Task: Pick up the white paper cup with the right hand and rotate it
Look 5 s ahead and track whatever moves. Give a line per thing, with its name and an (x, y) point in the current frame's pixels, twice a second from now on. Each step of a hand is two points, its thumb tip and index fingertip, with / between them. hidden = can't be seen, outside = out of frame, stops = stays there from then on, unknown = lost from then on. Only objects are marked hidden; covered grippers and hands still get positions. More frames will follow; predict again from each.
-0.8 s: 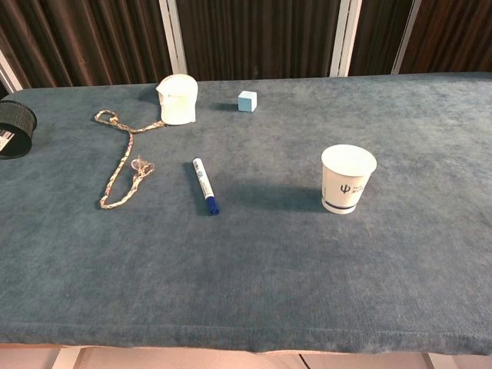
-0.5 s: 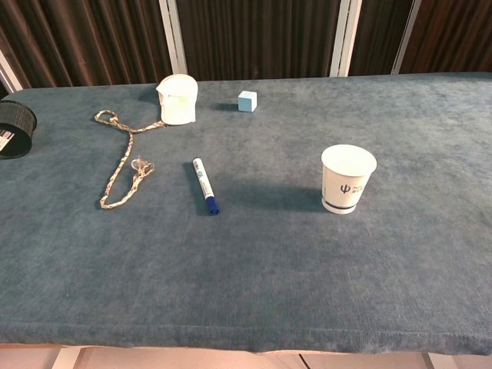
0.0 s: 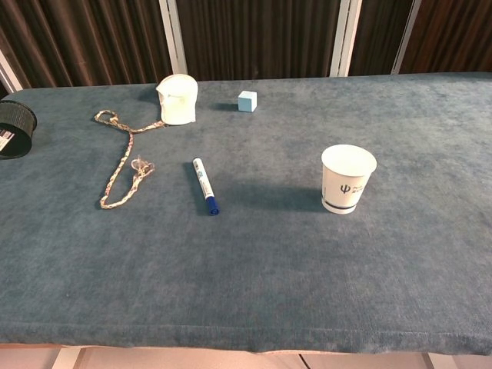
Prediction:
white paper cup with blue stripe: (347, 178) (347, 178) (347, 178) (347, 178) (347, 178) (348, 180) (362, 163) (407, 144) (417, 156) (414, 170) (411, 171)
five-fingered robot hand: outside outside (444, 184)/(408, 86) (386, 188)/(356, 104) (359, 188)/(336, 122) (353, 188)/(339, 145) (366, 174)/(351, 134) (417, 163)/(389, 123) (427, 176)/(393, 138) (430, 192)/(380, 137) (450, 196)/(406, 141)

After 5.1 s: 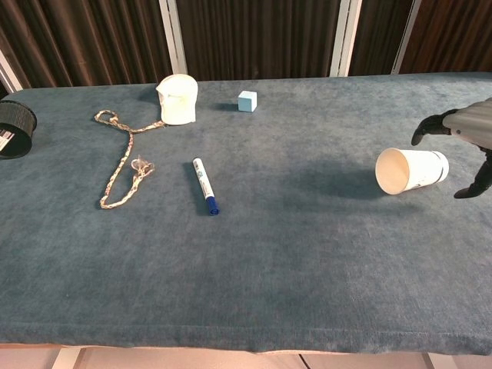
white paper cup with blue stripe: (411, 171) (407, 168) (410, 171) (409, 171) (411, 165) (427, 143) (426, 147) (408, 160) (402, 166) stops
five-fingered robot hand: (455, 196)/(414, 144) (444, 198)/(412, 152) (434, 196)/(411, 155) (430, 191)/(411, 155) (432, 178)/(410, 147) (454, 140)/(410, 115) (441, 138)/(399, 128) (423, 147)/(386, 137) (424, 142)/(373, 123) (461, 108)/(417, 84) outside

